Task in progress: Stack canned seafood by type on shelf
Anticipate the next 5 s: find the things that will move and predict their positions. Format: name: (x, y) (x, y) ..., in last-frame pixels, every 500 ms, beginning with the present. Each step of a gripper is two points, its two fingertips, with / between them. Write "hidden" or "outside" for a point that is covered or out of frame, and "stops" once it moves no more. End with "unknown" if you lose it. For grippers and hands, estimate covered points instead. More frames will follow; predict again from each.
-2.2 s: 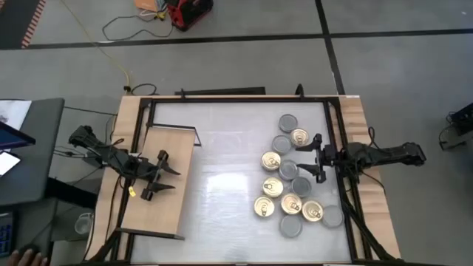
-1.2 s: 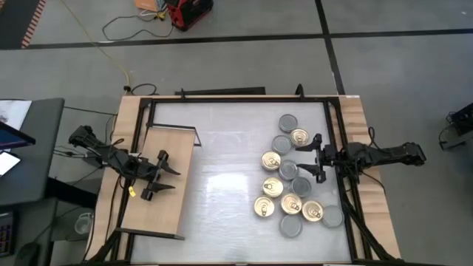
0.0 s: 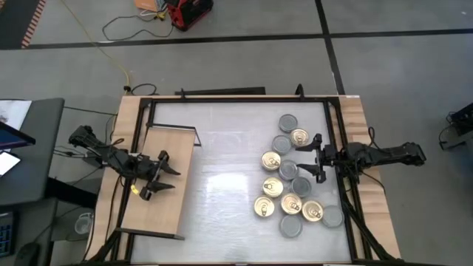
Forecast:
gold pull-tab can: (271, 161) (271, 161) (271, 161) (271, 161) (271, 161) (271, 161) (271, 161) (268, 161) (260, 160) (255, 159) (253, 159)
robot's left gripper: (180, 176)/(176, 187) (176, 169)/(171, 181) (174, 161)/(171, 173) (171, 139)/(173, 150) (178, 137)/(181, 149) (202, 130)/(204, 140) (214, 137)/(214, 146) (216, 139)/(216, 148) (205, 139)/(205, 148) (203, 142)/(203, 151) (204, 151)/(203, 159)
robot's right gripper: (295, 165)/(295, 150) (295, 165)/(295, 149) (297, 162)/(296, 148) (294, 148)/(298, 137) (287, 137)/(294, 129) (290, 128)/(299, 122) (294, 136)/(302, 128) (279, 157)/(285, 147) (274, 160)/(278, 148) (255, 152)/(258, 140) (254, 151)/(255, 143)

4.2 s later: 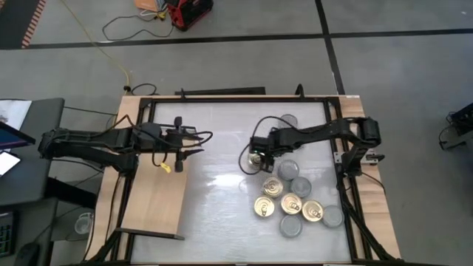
gold pull-tab can: (256, 160) (254, 159) (252, 159) (251, 159) (251, 159) (251, 159) (253, 157) (262, 152) (266, 150) stops
robot's left gripper: (203, 140)/(204, 149) (203, 144)/(203, 153) (204, 151)/(204, 160) (214, 150)/(214, 159) (219, 148)/(219, 157) (226, 149)/(225, 158) (224, 146)/(224, 155) stops
robot's right gripper: (264, 157)/(268, 146) (254, 153)/(256, 143) (255, 151)/(256, 144) (256, 151)/(258, 143) (254, 150)/(256, 144) (256, 152)/(257, 147) (260, 147)/(260, 145) (262, 138)/(263, 137) (262, 142)/(263, 134) (265, 154)/(269, 138) (268, 152)/(272, 136)

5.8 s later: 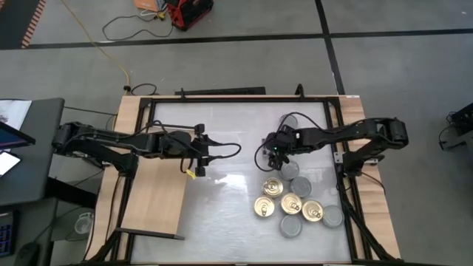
gold pull-tab can: (268, 146) (267, 144) (266, 141) hidden hidden hidden (266, 140) (266, 140) (258, 148) (248, 152) (246, 155)
robot's left gripper: (222, 144)/(222, 155) (221, 144)/(222, 154) (222, 142)/(222, 153) (221, 142)/(221, 154) (221, 143)/(221, 155) (220, 143)/(221, 155) (219, 144)/(220, 156) (219, 143)/(220, 155) (221, 149)/(219, 161) (235, 145)/(234, 159) (244, 145)/(241, 160)
robot's right gripper: (269, 154)/(274, 141) (267, 150)/(277, 140) (263, 147)/(276, 139) (253, 143)/(266, 134) (252, 142)/(267, 134) (258, 143)/(275, 136) (260, 146)/(276, 140) (260, 146)/(271, 141) (258, 155)/(264, 147) (249, 160)/(252, 150) (248, 163)/(251, 153)

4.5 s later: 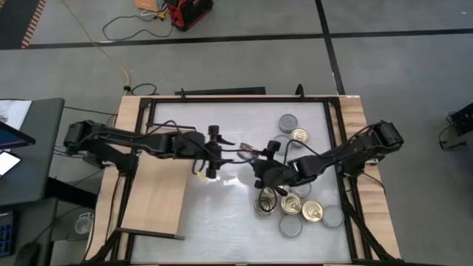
gold pull-tab can: (248, 152) (246, 155) (245, 156) (239, 155) (210, 151) (197, 150) (185, 150) (175, 150) (176, 152) stops
robot's left gripper: (235, 145)/(234, 159) (244, 145)/(241, 160) (243, 150)/(240, 160) (237, 148)/(235, 157) (207, 143)/(206, 153) (180, 140)/(181, 150) (168, 142)/(170, 151) (171, 143)/(172, 156) (168, 145)/(169, 159) stops
robot's right gripper: (249, 160)/(252, 150) (248, 163)/(251, 153) (245, 164)/(248, 154) (246, 166)/(250, 151) (254, 158)/(261, 140) stops

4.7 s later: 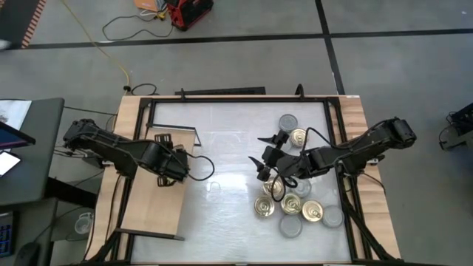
robot's left gripper: (168, 150)/(168, 165) (168, 146)/(168, 161) (166, 147)/(167, 162) (171, 140)/(172, 156) (194, 138)/(195, 154) (200, 140)/(200, 155) (192, 137)/(192, 151) (208, 146)/(207, 162) (235, 164)/(230, 180) (242, 160)/(238, 176) (244, 151)/(240, 167)
robot's right gripper: (249, 156)/(258, 137) (248, 155)/(257, 137) (238, 157)/(245, 139) (238, 152)/(245, 134) (237, 152)/(245, 134) (237, 152)/(245, 134) (237, 152)/(245, 134) (248, 163)/(253, 144) (268, 158)/(272, 144) (290, 140)/(298, 130) (299, 134)/(308, 126)

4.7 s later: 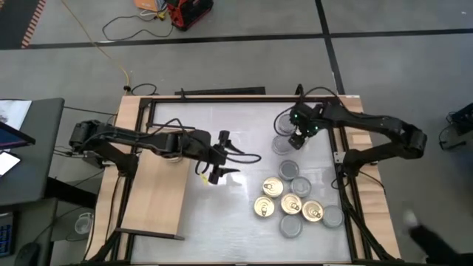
gold pull-tab can: (299, 138) (294, 140) (289, 142) (283, 146) (283, 146) (284, 145) (287, 145) (291, 144) (291, 143) hidden hidden
silver can: (282, 145) (276, 147) (270, 149) (265, 151) stops
robot's left gripper: (243, 154)/(239, 169) (243, 155)/(238, 171) (238, 160)/(233, 176) (224, 150)/(222, 166) (223, 148)/(221, 164) (222, 147)/(220, 163) (221, 147)/(219, 163) (222, 150)/(219, 166) (223, 149)/(219, 165) (223, 142)/(222, 158) (223, 142)/(222, 158)
robot's right gripper: (294, 140)/(302, 130) (300, 132)/(309, 126) (300, 140)/(308, 135) (280, 148)/(287, 142) (287, 144)/(296, 138) (289, 143)/(295, 140) (293, 142)/(293, 142) (297, 142)/(297, 142) (301, 136)/(302, 135) (293, 143)/(300, 136) (284, 146)/(297, 137)

